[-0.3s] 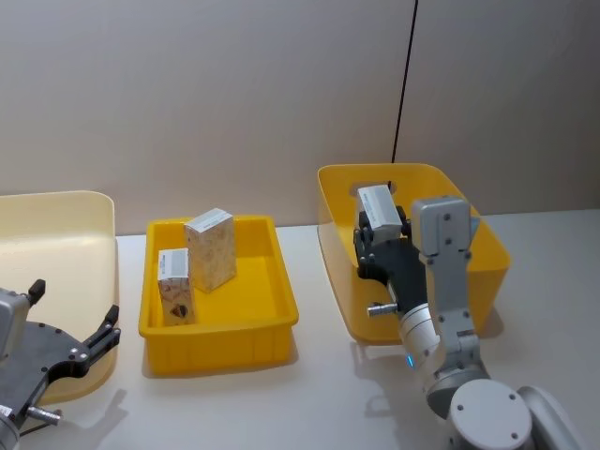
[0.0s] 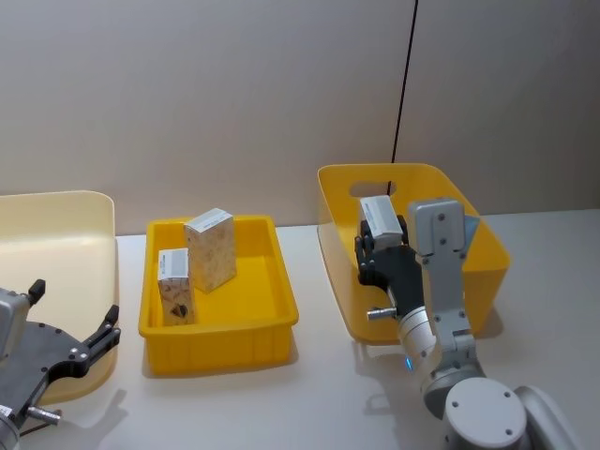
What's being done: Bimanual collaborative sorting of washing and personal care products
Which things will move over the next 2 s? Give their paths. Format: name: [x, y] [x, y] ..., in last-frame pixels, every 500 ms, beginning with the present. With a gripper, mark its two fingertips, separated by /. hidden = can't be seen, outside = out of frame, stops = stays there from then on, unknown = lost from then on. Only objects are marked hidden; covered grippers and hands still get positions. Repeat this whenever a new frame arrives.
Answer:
white carton with barcode: [381, 228] [377, 255] [371, 266] hidden hidden
robot's right gripper: [367, 227]/[395, 222] [359, 236]/[409, 227] [352, 235]/[415, 224] [328, 216]/[391, 203] [320, 227]/[383, 211]

